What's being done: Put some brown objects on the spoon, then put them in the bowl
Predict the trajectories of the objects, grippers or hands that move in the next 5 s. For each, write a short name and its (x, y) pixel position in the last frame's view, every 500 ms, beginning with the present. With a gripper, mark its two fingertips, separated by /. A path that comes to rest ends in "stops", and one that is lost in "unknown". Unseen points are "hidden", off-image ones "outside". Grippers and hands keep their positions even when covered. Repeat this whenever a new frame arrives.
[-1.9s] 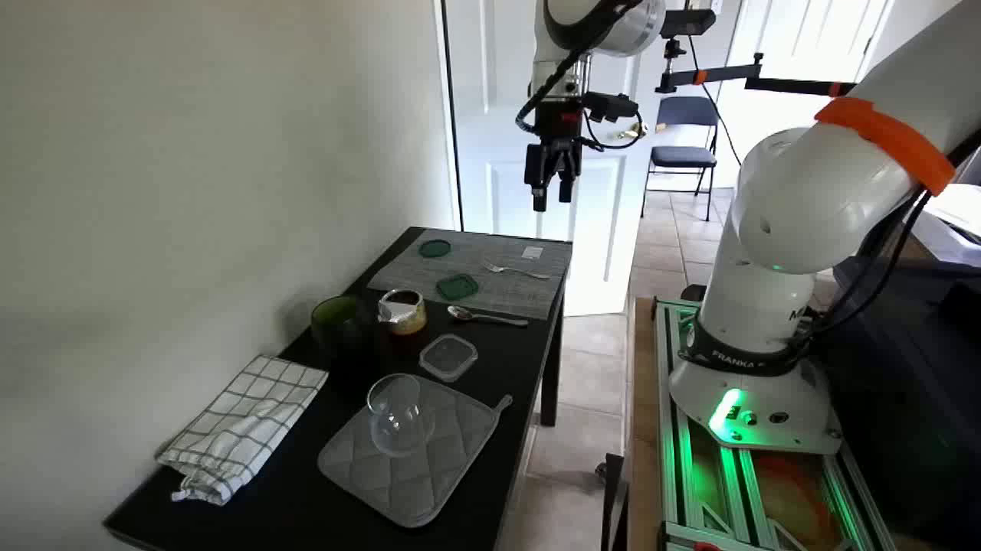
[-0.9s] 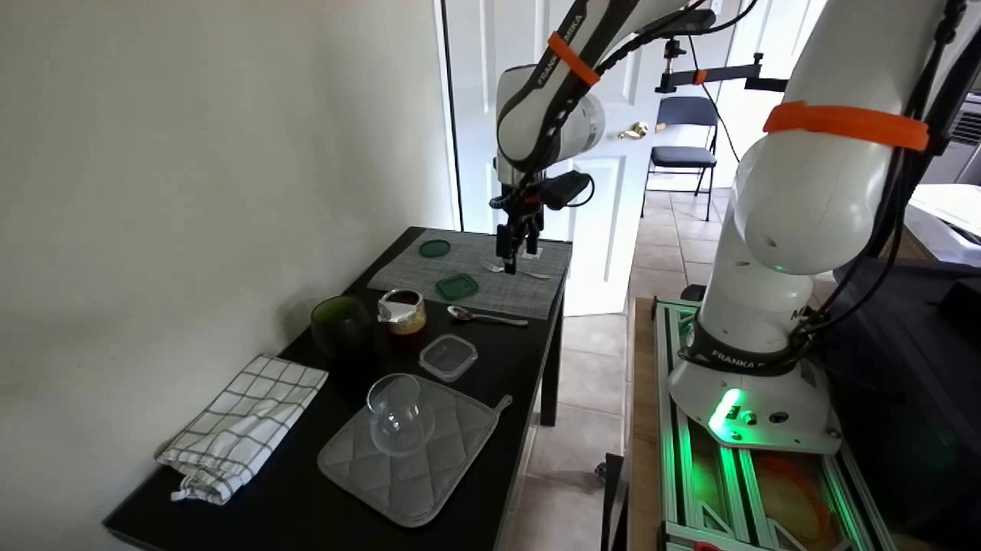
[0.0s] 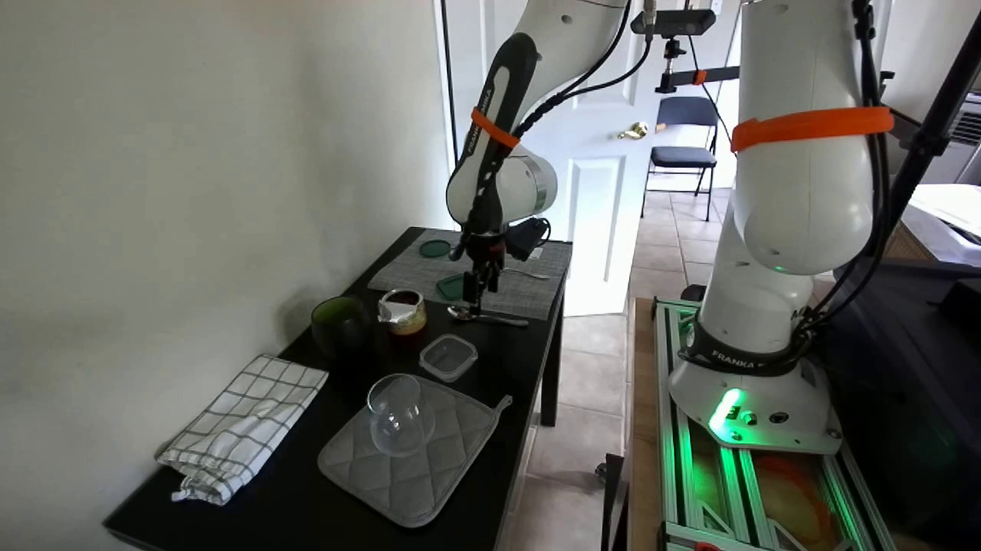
gripper: (491, 292)/(476, 314) (485, 305)/(476, 320) (483, 310)/(476, 322) (476, 315)/(474, 318) (475, 316)/(473, 319) (475, 311)/(475, 315) (474, 309)/(474, 312) (476, 319)/(475, 322) (473, 322)/(472, 327) (474, 315)/(470, 333) (482, 312)/(479, 335)

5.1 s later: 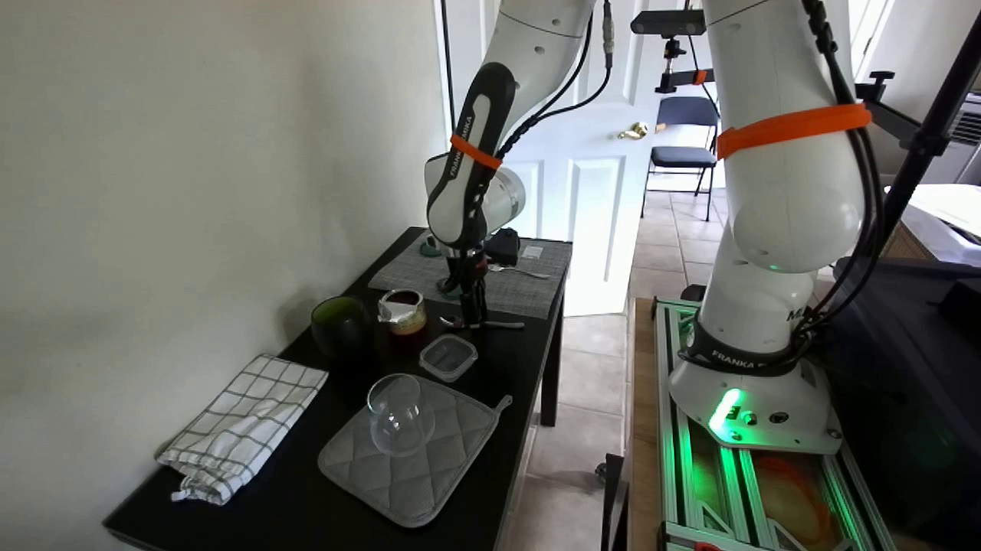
metal spoon: (478, 323) (478, 323) (478, 323) (480, 321) (482, 320) (483, 316) (482, 309) (477, 311) (468, 316) (461, 320) (454, 325)
gripper: (482, 312)/(479, 335) (482, 314)/(481, 329) (484, 316)/(482, 332) (489, 326)/(489, 329) (491, 326)/(491, 328) (495, 316)/(495, 318) (496, 308)/(496, 310) (490, 307)/(491, 310) (480, 310)/(481, 313) (472, 314)/(474, 317) (465, 317)/(467, 320)

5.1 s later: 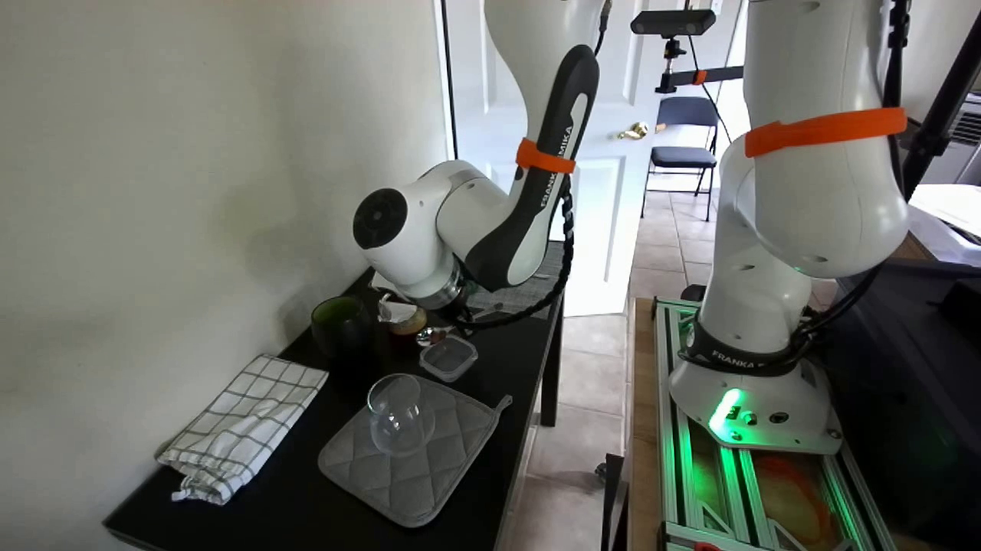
metal spoon: (452, 326) (452, 328) (450, 327) (446, 326) hidden hidden hidden (440, 314) (449, 312) (463, 308) (475, 310)
gripper: (465, 318)/(467, 322) (466, 322)/(468, 326) (466, 319)/(468, 322) (463, 317)/(464, 321) (457, 310)/(459, 314) (462, 307)/(464, 311) (464, 310)/(465, 314) (463, 314)/(463, 318) (468, 309)/(468, 313) (477, 304)/(477, 307) (487, 311)/(486, 314)

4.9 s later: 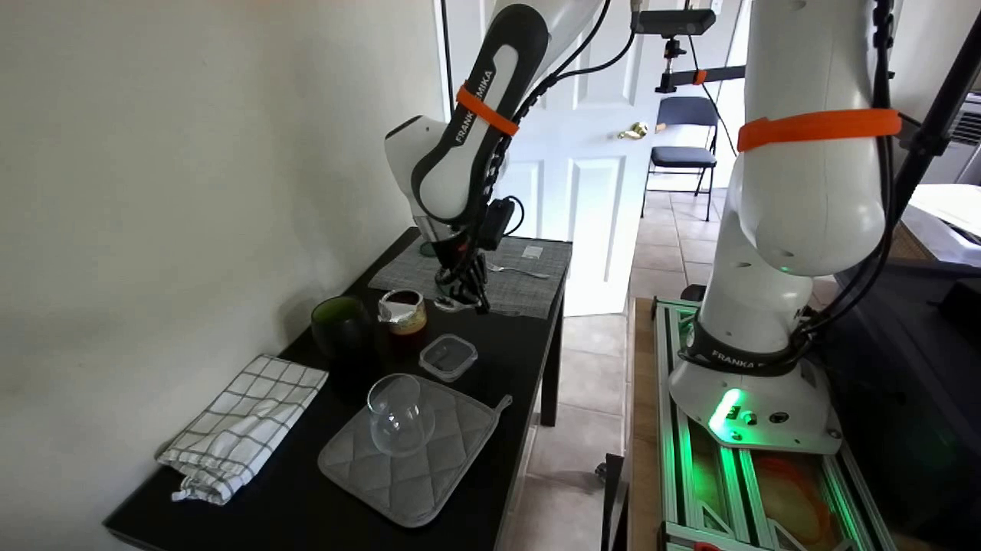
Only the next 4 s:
metal spoon: (474, 306) (480, 318) (478, 320) (477, 325) (478, 328) stops
gripper: (485, 309)/(484, 311) (491, 319)/(490, 321) (489, 323)/(487, 325) (487, 328)/(485, 330) (489, 332)/(488, 334) (492, 328)/(485, 337) (486, 303)/(471, 322) (471, 269)/(456, 292) (458, 252)/(440, 277)

